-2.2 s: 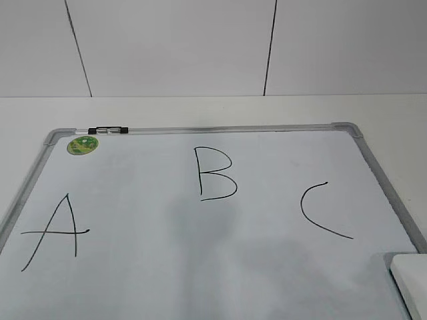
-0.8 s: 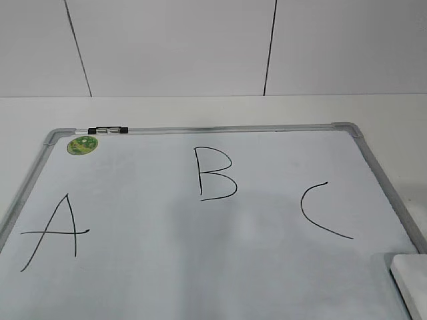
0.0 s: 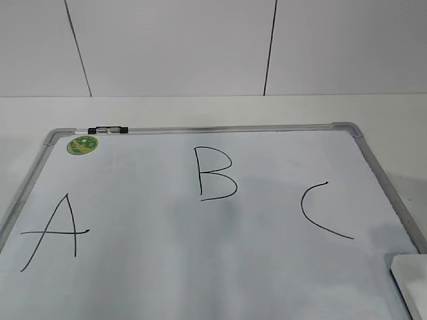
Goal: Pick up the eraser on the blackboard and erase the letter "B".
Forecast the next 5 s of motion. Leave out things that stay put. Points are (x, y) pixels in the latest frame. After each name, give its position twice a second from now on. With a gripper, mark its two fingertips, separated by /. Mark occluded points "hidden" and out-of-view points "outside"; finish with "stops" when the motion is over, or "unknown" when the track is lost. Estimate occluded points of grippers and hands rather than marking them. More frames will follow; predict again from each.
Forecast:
robot's left gripper: outside outside (11, 184)/(28, 184) (31, 193)/(46, 194) (36, 194)/(48, 194) (39, 200)/(50, 201) (46, 202)/(49, 202) stops

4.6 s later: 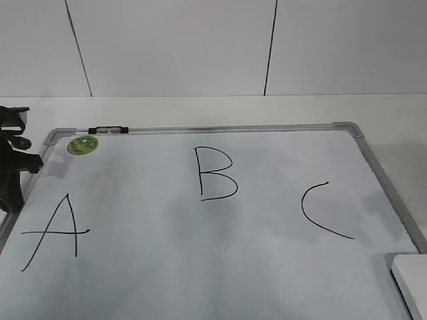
white eraser: (423, 293) (423, 293) (423, 293) (423, 293) (423, 294) (424, 295) (425, 296) (426, 296) (426, 296) (426, 296) (426, 259)
robot's right gripper: outside outside outside outside (421, 295)/outside (420, 310)/outside (424, 309)/outside (422, 317)/outside outside outside (421, 314)/outside

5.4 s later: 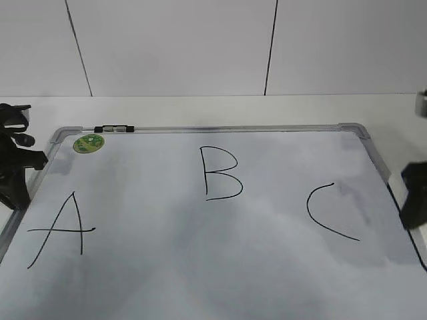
white eraser: (426, 221) (333, 163) (248, 158) (222, 172) (218, 179) (234, 170) (221, 176) (196, 189) (197, 187) (218, 169) (235, 153)
robot's right gripper: (409, 234)/outside (309, 156)/(348, 152) (219, 159)/(251, 151) (196, 188)/(226, 175) (196, 190)/(225, 177) (222, 174)/(251, 165) (218, 177)/(246, 165) (154, 217)/(185, 198) (206, 180)/(235, 170) (250, 152)/(278, 146) (204, 163)/(233, 155)

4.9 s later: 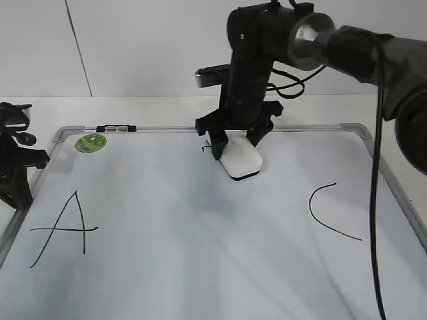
white eraser: (235, 154) (236, 151) (237, 147) (225, 150) (209, 156) (220, 152) (231, 150) (242, 151) (241, 156) (215, 168) (226, 158)
robot's right gripper: (214, 160)/(242, 152) (143, 188)/(174, 175) (204, 156)/(231, 148) (213, 152)/(241, 146) (160, 175)/(190, 165) (209, 154)/(236, 145) (154, 180)/(184, 168) (202, 158)/(229, 148) (229, 157)/(257, 150) (171, 186)/(200, 173) (219, 163)/(246, 153)

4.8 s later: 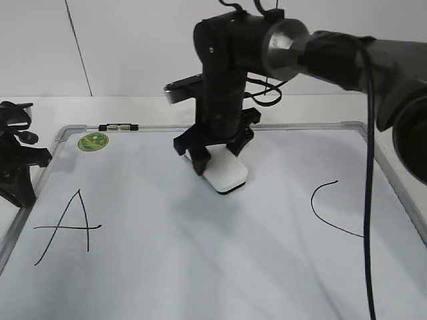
white eraser: (218, 167) (245, 138) (330, 117) (392, 115) (397, 161) (398, 181) (395, 188) (394, 192) (394, 192) (396, 195) (393, 202)
robot's right gripper: (199, 173)/(227, 160) (221, 141)/(251, 131) (270, 92)/(304, 86) (381, 111)/(424, 108) (379, 177)/(421, 175) (366, 182)/(405, 179) (371, 195)/(409, 192) (372, 197)/(409, 194) (371, 197)/(409, 194) (372, 198)/(410, 196) (374, 204)/(418, 202)

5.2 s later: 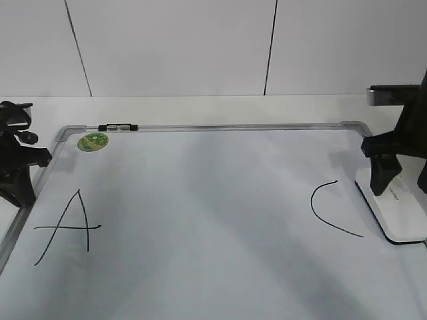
robot's left gripper: (59, 199)/(61, 199) (59, 199)/(61, 199) (57, 193)/(69, 192) (55, 159)/(70, 158) (38, 132)/(54, 131) outside outside outside outside outside outside
robot's right gripper: (376, 195)/(421, 193) (373, 156)/(416, 154) (371, 156)/(413, 155) (375, 141)/(418, 140) (393, 91)/outside outside outside outside outside outside outside

